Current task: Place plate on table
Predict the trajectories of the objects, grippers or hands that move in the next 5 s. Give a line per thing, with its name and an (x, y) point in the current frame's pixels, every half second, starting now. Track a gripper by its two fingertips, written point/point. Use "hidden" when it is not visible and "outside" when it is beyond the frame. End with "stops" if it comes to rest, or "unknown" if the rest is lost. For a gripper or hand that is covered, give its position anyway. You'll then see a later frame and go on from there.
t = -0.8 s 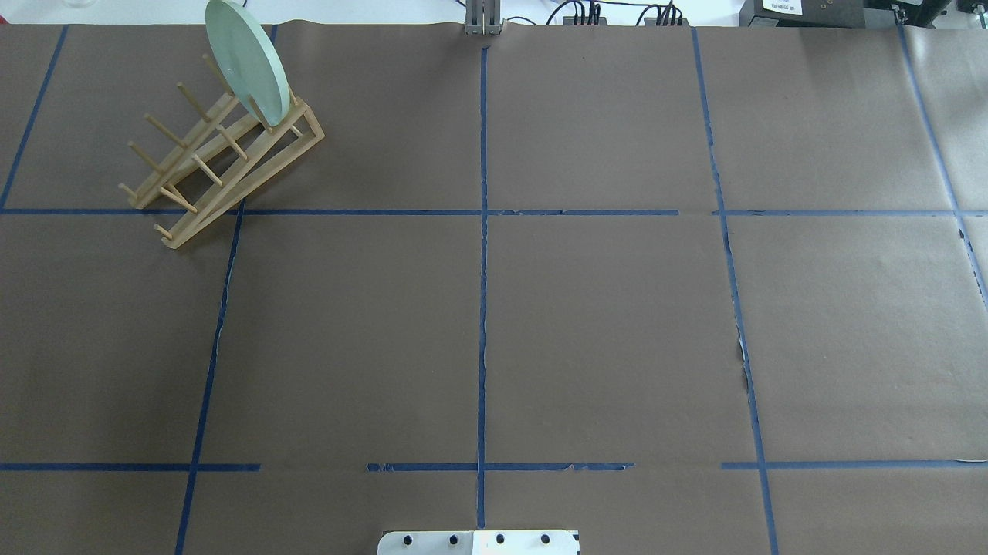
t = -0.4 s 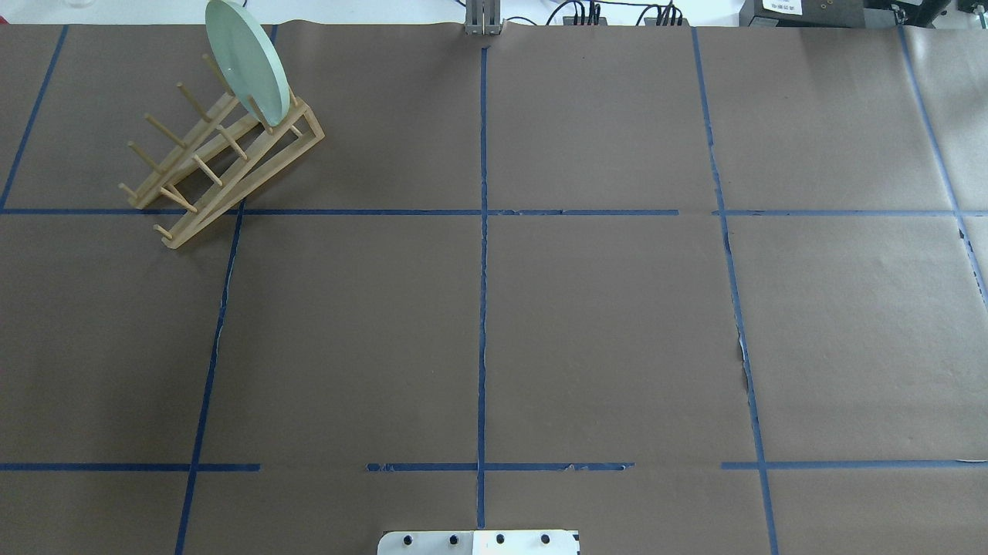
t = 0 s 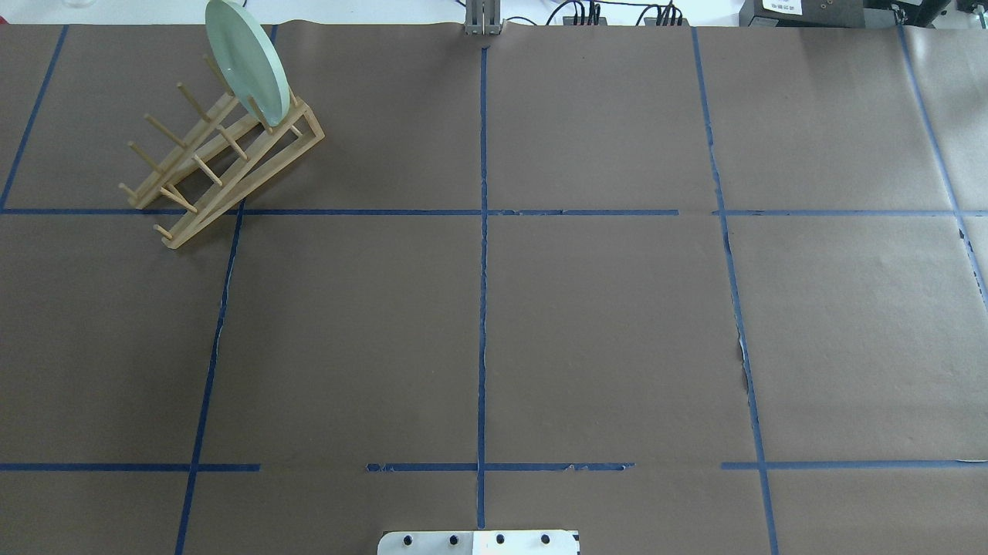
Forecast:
pale green plate: (247, 62) (247, 62) (247, 62) (247, 62) (247, 62) (247, 62) (248, 62) (247, 54) (238, 22) (249, 49) (295, 172)

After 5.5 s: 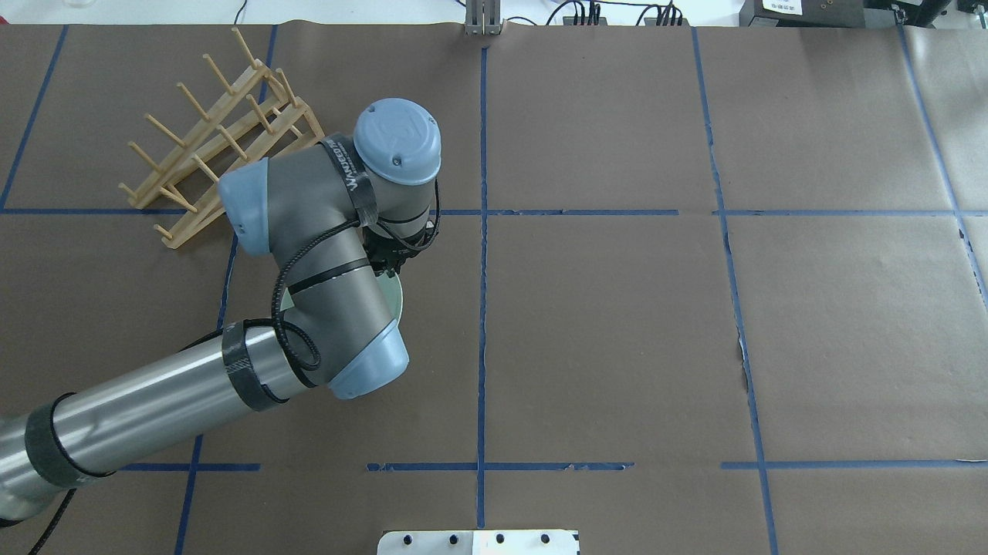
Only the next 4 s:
pale green plate: (341, 296) (334, 319) stops
black robot gripper: (384, 274)/(381, 268) (376, 288)/(373, 278) (360, 278)/(357, 264) (272, 180)/(273, 163) (205, 105)/(208, 86) outside outside outside outside

